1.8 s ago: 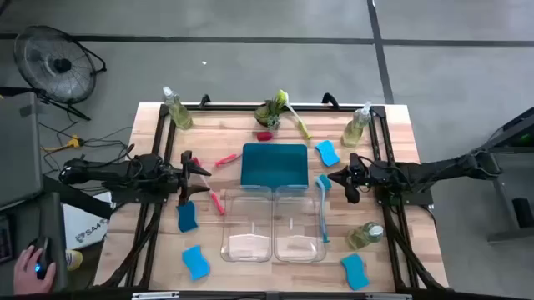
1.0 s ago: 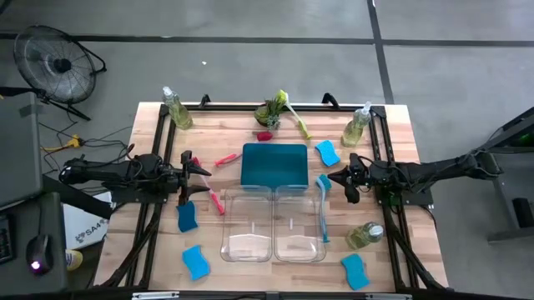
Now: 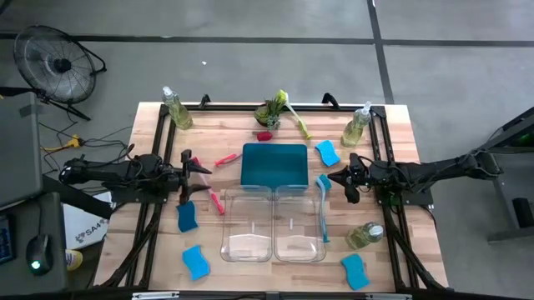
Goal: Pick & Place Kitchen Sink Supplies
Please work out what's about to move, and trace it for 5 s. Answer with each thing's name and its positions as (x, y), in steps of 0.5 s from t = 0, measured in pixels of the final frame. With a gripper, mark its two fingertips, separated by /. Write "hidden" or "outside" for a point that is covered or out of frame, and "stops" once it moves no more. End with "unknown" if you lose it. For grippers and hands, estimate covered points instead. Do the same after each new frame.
robot's left gripper: (212, 176)/(211, 189) (209, 158)/(210, 172) (201, 148)/(204, 163) (200, 135)/(206, 147) (177, 124)/(189, 130) (175, 121)/(193, 130) (174, 126)/(193, 131) (176, 125)/(194, 131) (206, 124)/(220, 138) (231, 113)/(242, 131) (208, 91)/(224, 106)

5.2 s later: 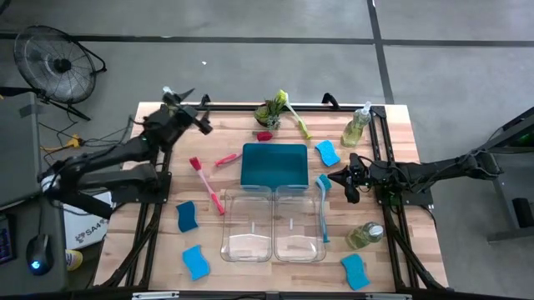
robot's left gripper: (194, 88)/(210, 103) (182, 93)/(199, 106) (162, 102)/(182, 108) (164, 110)/(183, 114) (169, 106)/(187, 110) (161, 103)/(180, 104) (161, 101)/(181, 103) (159, 101)/(180, 101) (161, 101)/(181, 98) (165, 101)/(185, 98) (166, 99)/(185, 95)

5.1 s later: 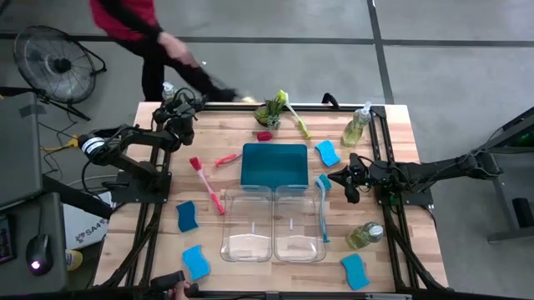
clear soap bottle with yellow liquid: (175, 103) (176, 102) (176, 102) (182, 99) (198, 93) (213, 87) (230, 105) (248, 130) (253, 144) (256, 146) (258, 143)
robot's left gripper: (165, 99)/(184, 94) (168, 99)/(182, 95) (171, 98)/(181, 96) (171, 97)/(180, 95) (174, 95)/(183, 93) (207, 78)/(216, 82) (243, 96)/(247, 105) (254, 120)/(255, 130) (257, 134)/(257, 144) (261, 136)/(261, 146) (261, 132)/(262, 142)

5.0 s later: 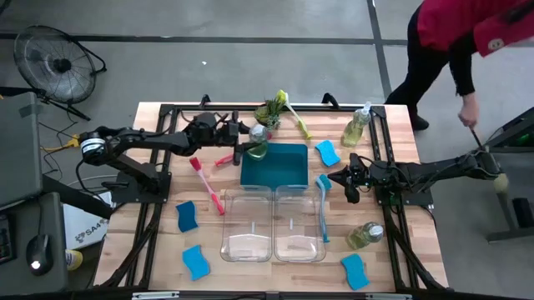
robot's left gripper: (261, 132)/(262, 142) (254, 130)/(257, 139) (251, 130)/(254, 138) (250, 126)/(255, 140) (251, 123)/(257, 140) (248, 123)/(251, 142) (225, 126)/(227, 147) (208, 137)/(209, 158) (213, 155)/(213, 176) (215, 164)/(213, 185) (216, 168)/(214, 187)

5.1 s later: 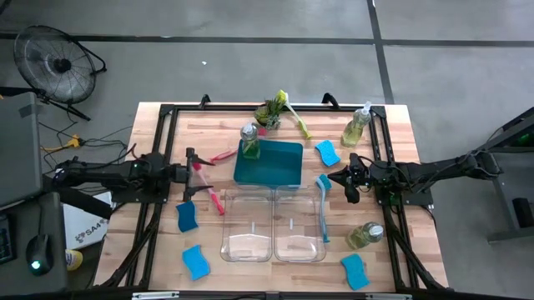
robot's right gripper: (327, 177)/(328, 176) (327, 177)/(328, 176) (327, 177)/(328, 176) (327, 177)/(328, 176) (327, 177)/(328, 176) (326, 176)/(327, 175) (339, 156)/(341, 154) (347, 148)/(356, 145) (344, 144)/(356, 141) (344, 137)/(361, 133) (346, 131)/(364, 129)

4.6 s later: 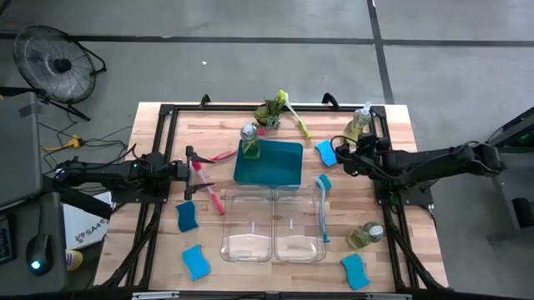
clear soap bottle with yellow liquid: (355, 127) (355, 127) (355, 126) (354, 125) (354, 124) (353, 123) (350, 122) (350, 122) (350, 122) (341, 114) (326, 116)
robot's right gripper: (344, 136)/(362, 133) (345, 129)/(363, 127) (348, 123)/(366, 122) (346, 117)/(365, 116) (350, 113)/(368, 113) (349, 112)/(365, 113) (344, 111)/(360, 111) (344, 111)/(359, 111) (344, 111)/(359, 111) (337, 103)/(352, 100) (316, 111)/(329, 102)

